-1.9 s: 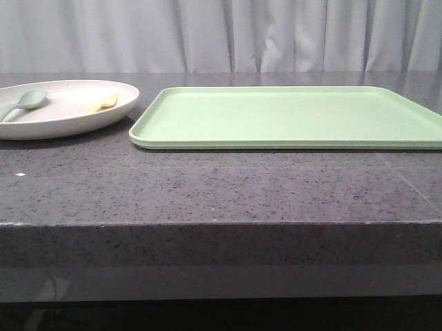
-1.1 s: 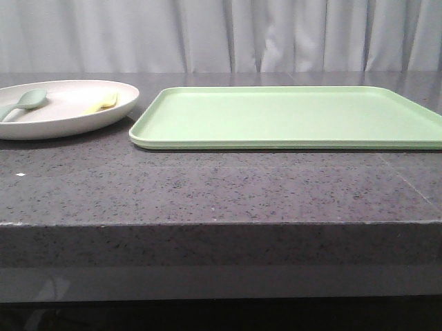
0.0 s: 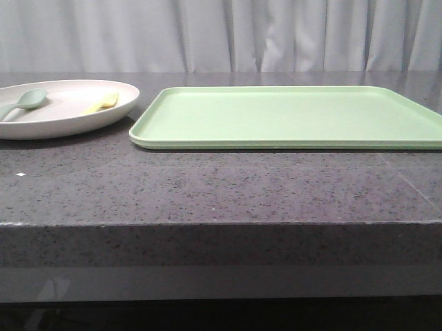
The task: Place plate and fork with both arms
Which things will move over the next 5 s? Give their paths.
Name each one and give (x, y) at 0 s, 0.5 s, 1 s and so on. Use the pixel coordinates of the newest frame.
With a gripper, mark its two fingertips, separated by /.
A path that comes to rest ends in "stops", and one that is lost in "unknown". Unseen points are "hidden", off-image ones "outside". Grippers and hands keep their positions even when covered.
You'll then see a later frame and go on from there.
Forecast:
pale pink plate: (54, 109) (54, 109) (54, 109) (54, 109) (54, 109) (54, 109) (54, 109) (54, 109) (57, 105) (103, 73) (167, 58)
yellow fork: (97, 106) (97, 106) (97, 106) (97, 106) (97, 106) (97, 106) (97, 106) (97, 106) (101, 101) (148, 71) (211, 57)
pale green spoon: (19, 105) (19, 105) (19, 105) (19, 105) (19, 105) (19, 105) (19, 105) (19, 105) (22, 101) (70, 70) (134, 55)
robot's left gripper: outside outside outside outside outside outside outside outside outside outside (114, 61)/(116, 59)

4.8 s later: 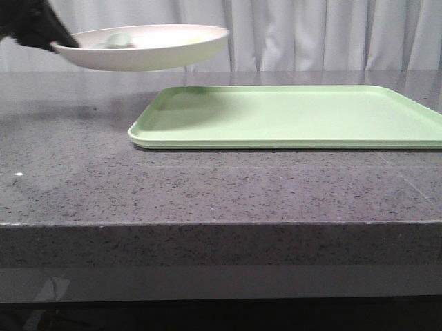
pale pink plate: (141, 48) (225, 81) (270, 100) stops
yellow fork: (188, 46) (263, 84) (303, 104) stops
pale green spoon: (110, 45) (188, 78) (230, 97) stops
robot's left gripper: (76, 60)/(78, 59) (187, 91)/(189, 90) (202, 112)/(204, 110) (194, 107)/(215, 92) outside outside outside outside stops
robot's right gripper: outside outside outside outside outside outside outside outside outside (355, 5)/(384, 7) (318, 60)/(343, 61)

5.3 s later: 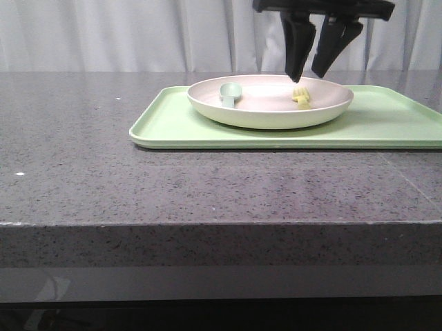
yellow fork: (303, 104) (303, 104) (302, 104) (300, 103) (303, 100) (314, 50) (391, 49) (395, 110) (398, 112) (401, 117) (402, 119)
robot's right gripper: (308, 74)/(332, 75) (305, 91)/(328, 93) (303, 106)/(326, 108) (306, 106)/(316, 108) (307, 102)/(317, 103) (317, 48)/(328, 49) (394, 48)/(406, 50) (402, 113)/(408, 115) (403, 115)/(411, 117) (401, 114)/(423, 119) (414, 31)/(439, 34)

